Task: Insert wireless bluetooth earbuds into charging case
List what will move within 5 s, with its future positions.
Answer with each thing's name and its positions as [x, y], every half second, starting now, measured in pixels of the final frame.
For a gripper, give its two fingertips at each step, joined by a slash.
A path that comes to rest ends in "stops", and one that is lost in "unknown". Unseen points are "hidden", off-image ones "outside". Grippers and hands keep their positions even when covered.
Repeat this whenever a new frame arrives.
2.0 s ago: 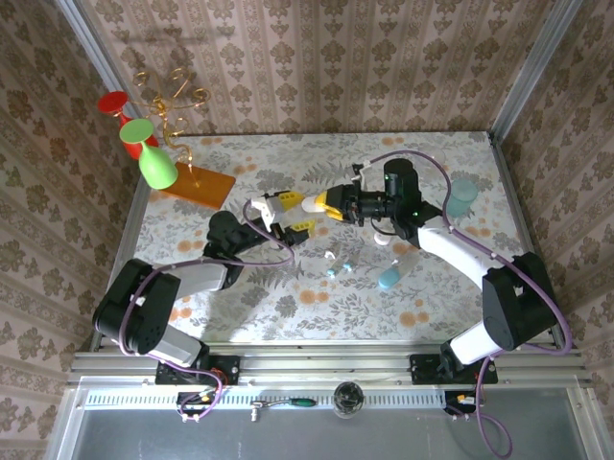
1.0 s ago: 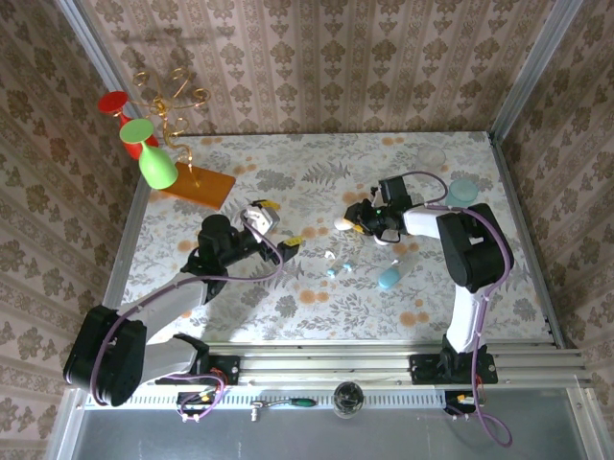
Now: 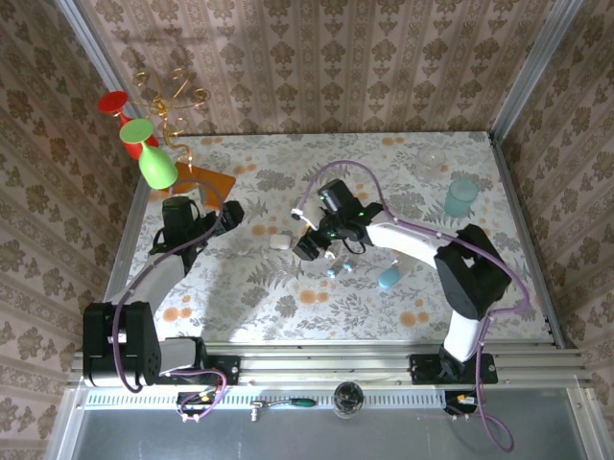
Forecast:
white rectangular charging case: [280, 241] [280, 241] hidden hidden [303, 240] [306, 234] [309, 232] [312, 231] [315, 232] [317, 227] [319, 227]
robot's left gripper: [213, 219]/[238, 207] [212, 228]/[235, 213] [211, 231]/[233, 216] [212, 231]/[234, 217] [244, 222]/[265, 217] [284, 231]/[297, 230] [303, 234]/[309, 233] [308, 228]/[310, 229] [317, 231]/[318, 236] stops
robot's right gripper: [295, 247]/[307, 225] [283, 249]/[288, 225] [282, 252]/[284, 234] [282, 249]/[283, 238] [306, 246]/[310, 233] [311, 240]/[315, 227] [307, 240]/[310, 227] [311, 243]/[318, 218] [325, 235]/[331, 213] [324, 232]/[330, 214] [333, 204]/[344, 190]

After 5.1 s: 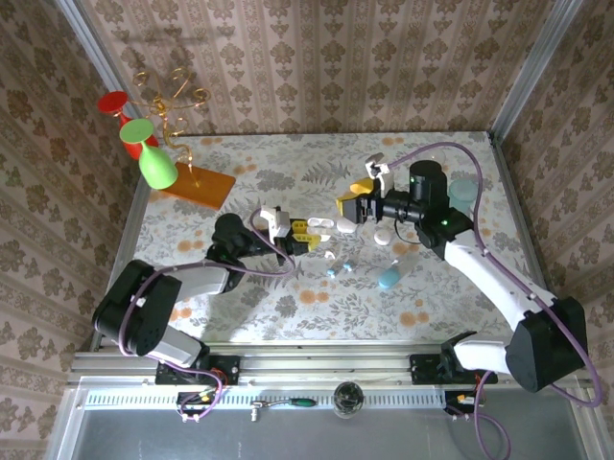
white rectangular charging case: [319, 227] [287, 218] [274, 218] [272, 224] [284, 229] [287, 228] [292, 226] [296, 228] [302, 228] [314, 223] [334, 217]
white earbud: [395, 262] [395, 262] [395, 262] [395, 262] [395, 262] [395, 262] hidden [395, 262] [395, 262] [389, 247] [373, 214]
robot's left gripper: [319, 230]/[320, 235] [292, 220]/[295, 224] [271, 221]/[275, 225] [271, 229]/[274, 232] [284, 232]/[287, 236] [286, 230]/[289, 234] [291, 228]/[293, 232] [297, 231]/[300, 235] [298, 231]/[301, 235] [317, 225]/[319, 229] [334, 218]/[337, 222]
robot's right gripper: [338, 200]/[351, 186] [344, 215]/[360, 212] [345, 241]/[359, 240] [378, 247]/[397, 248] [379, 253]/[399, 255] [381, 264]/[399, 268] [389, 263]/[406, 267] [390, 261]/[400, 263] [392, 261]/[397, 262] [391, 236]/[396, 237] [376, 200]/[380, 201]

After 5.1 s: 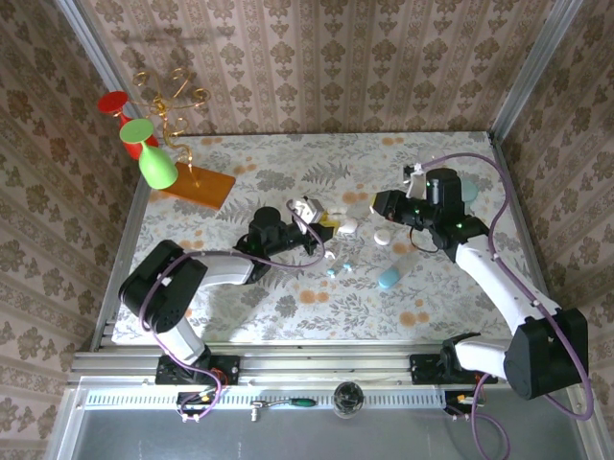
white rectangular charging case: [337, 216] [340, 206] [340, 204] [339, 202] [339, 201] [339, 201] [338, 202] [337, 203] [314, 202] [292, 205] [274, 210]
white earbud: [371, 210] [353, 205] [351, 204] [350, 203] [350, 202] [350, 205] [347, 205] [342, 205] [318, 199] [297, 200] [279, 205]
robot's left gripper: [336, 218]/[339, 222] [342, 210]/[345, 214] [343, 209]/[346, 213] [342, 205]/[344, 209] [341, 204]/[344, 208] [341, 204]/[344, 208] [341, 206]/[344, 209] [340, 205]/[343, 209] [319, 206]/[323, 209] [275, 204]/[279, 207] [270, 212]/[274, 216]
robot's right gripper: [372, 199]/[376, 200] [354, 196]/[357, 197] [352, 194]/[355, 195] [352, 194]/[355, 195] [352, 193]/[360, 195] [352, 196]/[358, 198] [348, 199]/[354, 201] [341, 202]/[349, 204] [346, 200]/[356, 201] [330, 221]/[343, 221] [324, 241]/[334, 238]

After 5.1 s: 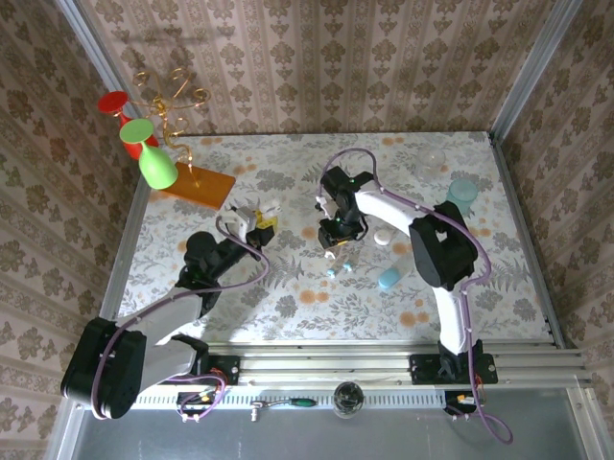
white rectangular charging case: [270, 212] [272, 213] [273, 214] [281, 212] [298, 213] [311, 214] stops
white earbud: [274, 206] [276, 207] [278, 208] [286, 206] [302, 208] [316, 210] hidden hidden hidden hidden hidden
white earbud: [330, 255] [330, 255] [330, 255] [330, 234] [320, 219] [311, 207] stops
robot's left gripper: [270, 214]/[274, 217] [271, 215]/[276, 218] [273, 216]/[277, 220] [282, 216]/[285, 219] [307, 220]/[311, 224] [318, 217]/[320, 221] [318, 216]/[321, 220] stops
robot's right gripper: [325, 246]/[335, 242] [326, 254]/[334, 251] [326, 254]/[331, 252] [331, 231]/[336, 230] [324, 197]/[329, 195] [313, 202]/[317, 199] [310, 207]/[313, 204] [307, 208]/[311, 204] [308, 210]/[313, 205] [311, 208]/[321, 200] [311, 211]/[325, 200]

